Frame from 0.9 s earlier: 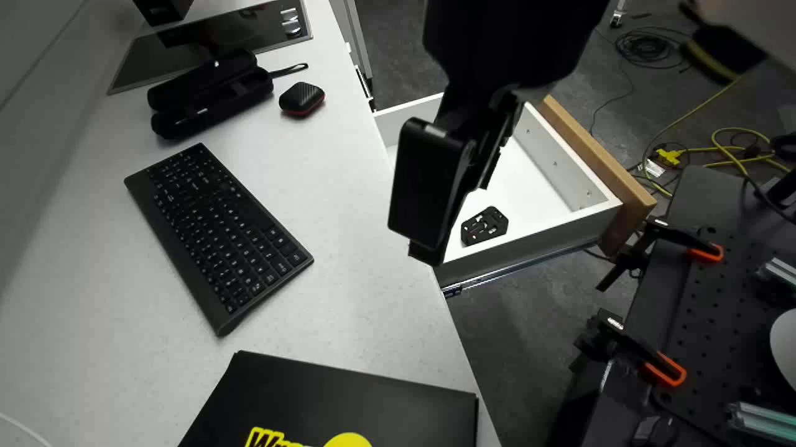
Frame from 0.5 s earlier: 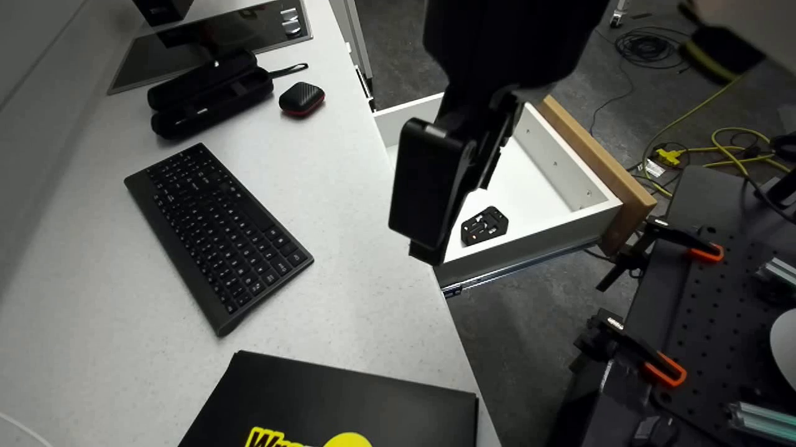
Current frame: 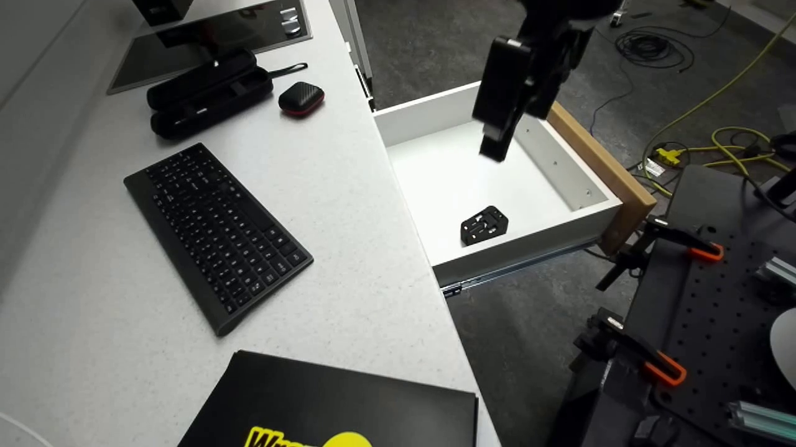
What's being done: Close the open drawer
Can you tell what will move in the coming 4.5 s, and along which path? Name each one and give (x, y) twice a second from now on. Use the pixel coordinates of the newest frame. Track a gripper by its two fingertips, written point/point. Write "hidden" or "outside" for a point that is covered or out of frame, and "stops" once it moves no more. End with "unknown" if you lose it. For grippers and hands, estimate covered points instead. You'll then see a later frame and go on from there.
white drawer with wooden front: (502, 181) (502, 181) (502, 181) (502, 181) (502, 181) (500, 182) (468, 191) (411, 206) (384, 214) (356, 222)
robot gripper: (493, 156)/(537, 115) (562, 95)/(610, 74) (574, 86)/(624, 66) (582, 81)/(634, 62) (590, 76)/(644, 57) (561, 111)/(609, 100) (521, 130)/(565, 124) (476, 151)/(520, 142) (454, 162)/(497, 151) (432, 173)/(474, 161)

